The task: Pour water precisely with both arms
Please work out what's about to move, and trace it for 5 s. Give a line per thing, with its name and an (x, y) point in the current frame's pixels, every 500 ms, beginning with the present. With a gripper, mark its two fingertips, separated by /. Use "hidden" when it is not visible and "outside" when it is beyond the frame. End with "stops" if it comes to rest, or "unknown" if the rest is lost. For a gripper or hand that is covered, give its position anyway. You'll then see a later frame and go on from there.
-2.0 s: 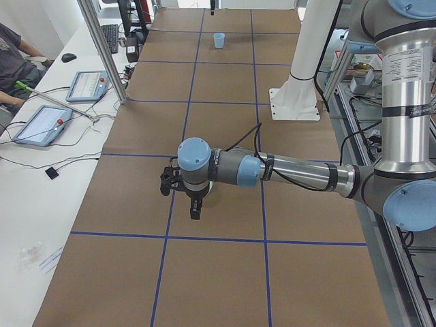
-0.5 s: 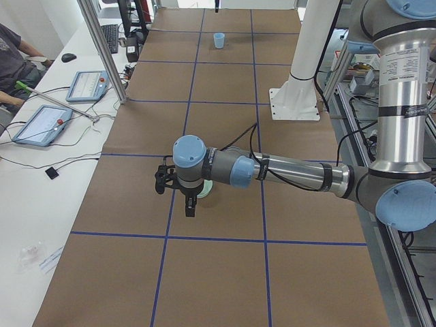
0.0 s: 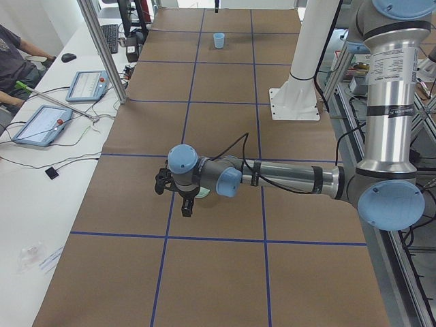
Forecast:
pale green bowl: (200, 187) (200, 187) (199, 187) hidden hidden hidden hidden hidden (215, 97) stops
robot's left gripper: (190, 212)/(194, 190) (192, 202)/(196, 183) (196, 203)/(200, 185) (196, 203)/(199, 191) (189, 175)/(189, 174) (191, 135)/(191, 135) (205, 110)/(206, 110) (213, 103)/(213, 103) (216, 104)/(216, 104) (217, 104)/(217, 104) (217, 105)/(218, 100)

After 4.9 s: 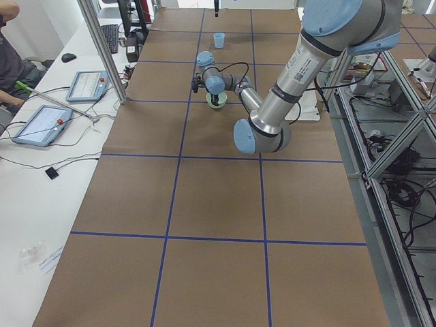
robot's left gripper: (217, 106)/(217, 101) (212, 104)/(212, 93) (208, 110)/(209, 96) stops
robot's right gripper: (218, 16)/(218, 12) (215, 16)/(215, 11) (215, 30)/(211, 25) (222, 31)/(216, 27) (226, 30)/(219, 26) (230, 34)/(222, 31) (230, 37)/(222, 33) (228, 39)/(221, 34) (226, 41)/(219, 37) (225, 42)/(218, 38) (223, 43)/(216, 38)

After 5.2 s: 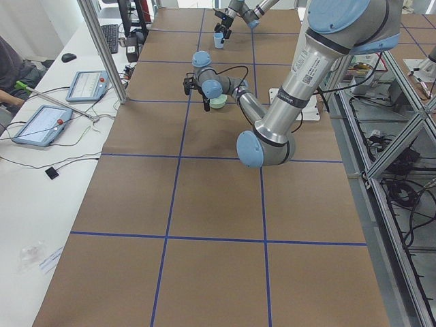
light blue cup: (219, 40) (219, 40) (219, 40) (218, 41) (212, 43) (198, 48) (201, 58) (207, 68) (211, 75) (214, 78) (215, 77)
robot's left gripper: (208, 111)/(207, 98) (208, 111)/(207, 97) (208, 110)/(207, 97) (208, 111)/(207, 97) (207, 109)/(206, 95) (200, 114)/(200, 100) (196, 134)/(198, 120) (194, 140)/(197, 126) stops
robot's right gripper: (223, 43)/(216, 38) (223, 43)/(216, 38) (223, 42)/(217, 38) (222, 42)/(217, 39) (216, 45)/(211, 41) (202, 51)/(197, 47) (203, 62)/(198, 56) (210, 75)/(205, 67) (216, 81)/(210, 73) stops

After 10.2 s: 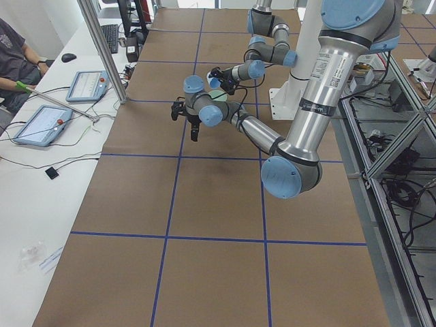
light blue cup: (213, 81) (210, 71) (206, 61) (205, 51) (211, 40) stops
robot's right gripper: (218, 83)/(211, 76) (217, 76)/(209, 68) (210, 73)/(205, 64) (208, 54)/(204, 47) (214, 43)/(211, 37) (215, 41)/(213, 36) (214, 40)/(212, 35) (211, 40)/(210, 35) stops

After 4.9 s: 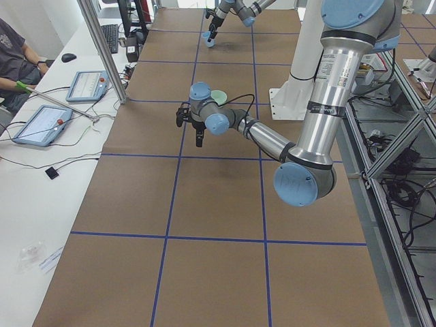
pale green bowl: (217, 99) (217, 99) (217, 99) (217, 99) (217, 99) (217, 99) (217, 99) (217, 99) (216, 100) (212, 102) (209, 104)
robot's left gripper: (200, 146)/(202, 131) (199, 145)/(201, 130) (199, 144)/(201, 129) (199, 143)/(201, 128) (200, 143)/(202, 128) (200, 136)/(201, 121) (210, 114)/(209, 101) (215, 111)/(213, 99) (216, 108)/(215, 99) (216, 107)/(216, 104) (212, 105)/(212, 105)
robot's right gripper: (210, 41)/(209, 36) (209, 42)/(207, 38) (209, 42)/(207, 38) (209, 41)/(208, 36) (208, 35)/(206, 30) (202, 27)/(202, 23) (198, 18)/(196, 12) (201, 10)/(198, 4) (203, 8)/(200, 2) stops

